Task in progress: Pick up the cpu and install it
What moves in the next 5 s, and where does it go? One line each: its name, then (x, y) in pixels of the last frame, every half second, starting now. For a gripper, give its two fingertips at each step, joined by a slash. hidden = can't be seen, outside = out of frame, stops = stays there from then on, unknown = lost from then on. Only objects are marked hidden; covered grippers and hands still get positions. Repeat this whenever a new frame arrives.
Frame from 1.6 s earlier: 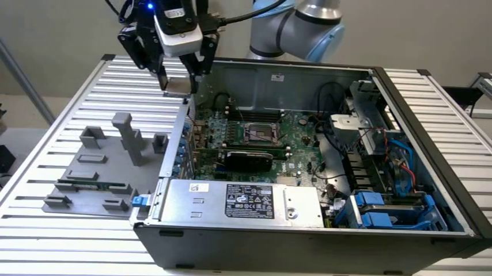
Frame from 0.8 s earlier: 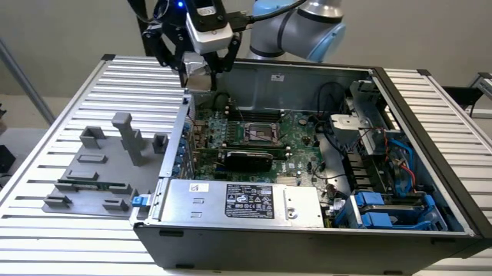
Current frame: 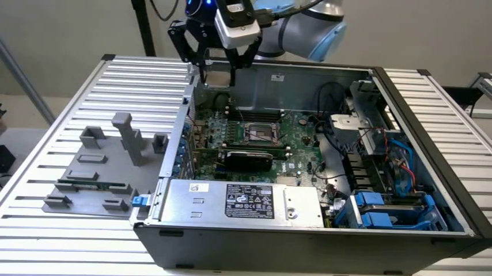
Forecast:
silver square CPU: (218, 78) (229, 77) (240, 76) (251, 74) (260, 74) (267, 75) (271, 77) stops
gripper: (235, 83)/(210, 81) (246, 81)/(221, 79) (256, 80)/(232, 78) (265, 78)/(242, 77) (275, 77)/(252, 76) (281, 78)/(258, 77) (283, 80)/(261, 79) stops

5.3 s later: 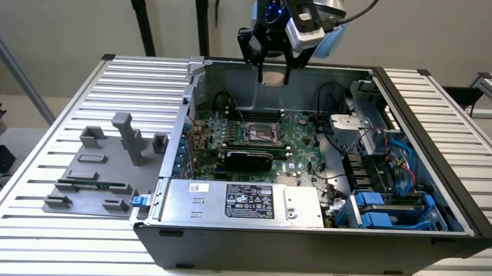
silver square CPU: (273, 79) (273, 80) (274, 81) (274, 82) (274, 83) (274, 84) (274, 85) (274, 87) (274, 89) (274, 92) (274, 94)
gripper: (285, 82)/(263, 81) (285, 84)/(263, 81) (285, 86)/(264, 81) (285, 87)/(264, 82) (285, 89)/(265, 82) (285, 91)/(266, 83) (285, 92)/(266, 84) (284, 94)/(267, 85) (283, 97)/(268, 87) (282, 99)/(268, 88) (281, 102)/(269, 90)

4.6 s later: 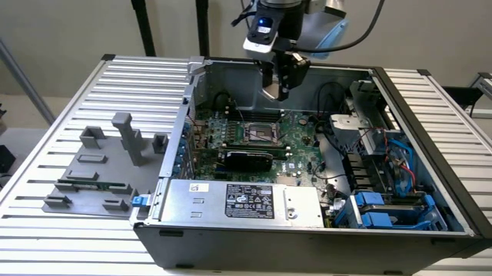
silver square CPU: (274, 92) (274, 94) (273, 97) (273, 99) (273, 101) (273, 103) (272, 104) (272, 104) (271, 105) (271, 107) (270, 109)
gripper: (282, 100)/(268, 89) (281, 102)/(269, 91) (280, 104)/(270, 92) (279, 107)/(270, 95) (277, 110)/(270, 97) (276, 112)/(271, 99) (274, 112)/(271, 99) (272, 112)/(270, 99) (271, 113)/(269, 99) (270, 114)/(269, 101) (269, 116)/(268, 103)

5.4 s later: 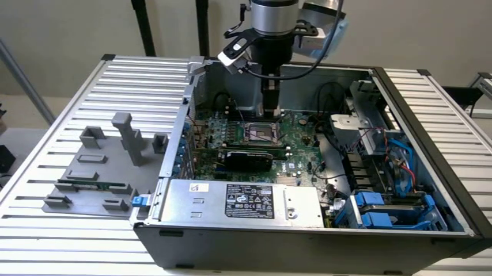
silver square CPU: (269, 110) (268, 114) (267, 116) (267, 119) (266, 122) (265, 123) (265, 126) (264, 127) stops
gripper: (268, 118)/(268, 105) (268, 121)/(267, 108) (267, 124)/(266, 111) (267, 127)/(266, 114) (266, 129)/(265, 116) (265, 130)/(265, 117) (265, 132)/(264, 119) (264, 134)/(264, 120) (263, 135)/(262, 122) stops

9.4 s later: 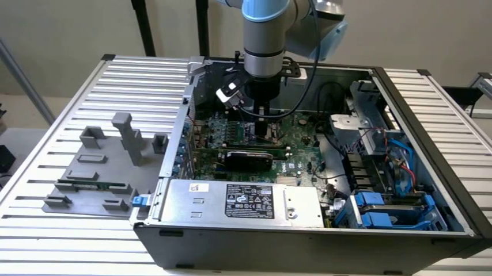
gripper: (260, 140)/(260, 128) (260, 141)/(260, 128) (260, 141)/(260, 127) (260, 141)/(260, 126) (261, 138)/(261, 123) (261, 135)/(261, 123) (261, 132)/(261, 127) stops

